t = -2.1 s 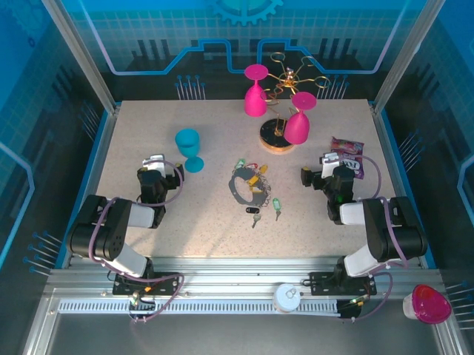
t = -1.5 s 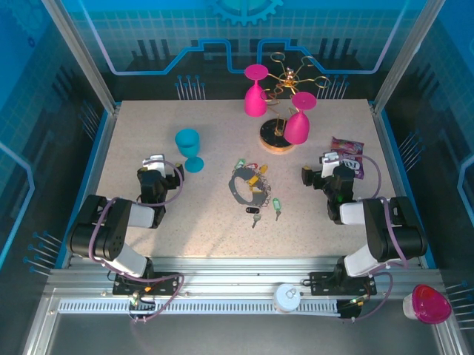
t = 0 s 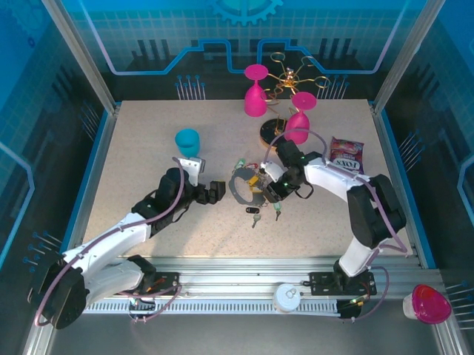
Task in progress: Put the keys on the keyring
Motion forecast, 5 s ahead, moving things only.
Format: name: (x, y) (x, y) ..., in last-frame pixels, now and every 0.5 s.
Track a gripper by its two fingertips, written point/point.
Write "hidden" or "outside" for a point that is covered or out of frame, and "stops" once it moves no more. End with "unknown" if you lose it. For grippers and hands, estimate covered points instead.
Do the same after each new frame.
large metal keyring with tagged keys: (250, 187) (250, 187) (250, 187) (250, 187) (250, 189) (251, 191) (251, 194) (247, 200) stops
robot's left gripper: (199, 177)/(222, 182) (199, 177)/(222, 183) (199, 177)/(223, 183) (199, 177)/(223, 183) (199, 177)/(223, 183) (212, 169)/(228, 182) (237, 175)/(240, 183) (241, 184)/(243, 192) (242, 186)/(244, 191) (242, 191)/(242, 191) (242, 191)/(243, 192)
robot's right gripper: (268, 198)/(273, 195) (266, 198)/(270, 195) (267, 199)/(271, 196) (267, 199)/(270, 197) (268, 198)/(268, 198) (260, 185)/(260, 185) (251, 185)/(251, 185) (247, 188)/(247, 188) (246, 189)/(246, 188) (248, 190)/(249, 182) (251, 190)/(252, 185)

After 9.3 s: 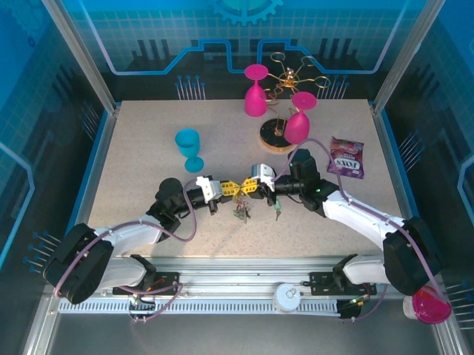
robot's right gripper: (242, 189)/(242, 188) (243, 191)/(243, 191) (241, 193)/(241, 192) (241, 194)/(241, 194) (241, 194)/(241, 194) (248, 193)/(250, 180) (273, 188)/(280, 185) (274, 206)/(281, 205) (276, 211)/(281, 210) stops

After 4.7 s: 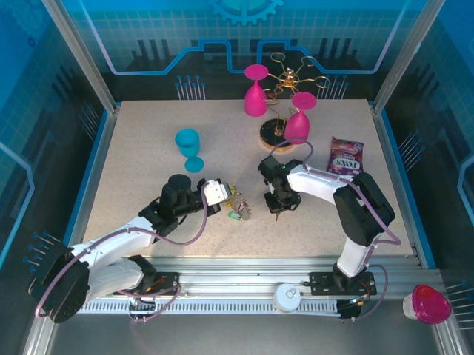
key with green tag: (278, 209) (278, 209) (278, 209) (272, 199) (261, 197) (250, 201) (246, 202) (242, 204) (241, 205) (240, 207) (240, 211)
robot's left gripper: (234, 190)/(234, 190) (234, 190)/(234, 190) (233, 190)/(233, 191) (233, 191)/(233, 191) (234, 192)/(234, 192) (235, 194)/(235, 194) (236, 196)/(236, 196) (236, 196)/(236, 196) (236, 195)/(236, 195) (236, 194)/(236, 195) (236, 200)/(236, 201)
robot's right gripper: (278, 210)/(279, 210) (278, 210)/(279, 210) (277, 211)/(279, 211) (276, 203)/(276, 203) (259, 192)/(259, 191) (251, 197)/(251, 197) (245, 198)/(245, 198) (242, 197)/(242, 196) (242, 194)/(242, 194) (241, 196)/(244, 186) (243, 195)/(244, 186)

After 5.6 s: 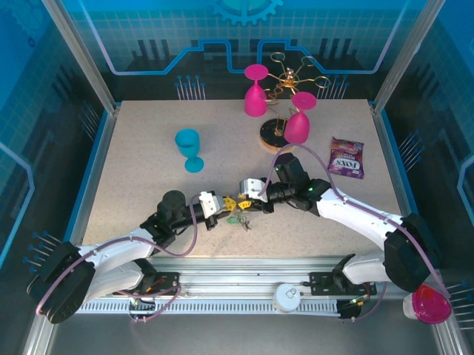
robot's right gripper: (240, 205)/(239, 199) (239, 204)/(239, 203) (239, 200)/(239, 200) (240, 205)/(240, 194) (239, 203)/(239, 196) (245, 199)/(246, 191) (239, 205)/(239, 197) (237, 204)/(237, 201) (237, 199)/(237, 198) (237, 199)/(236, 196) (241, 200)/(241, 190)

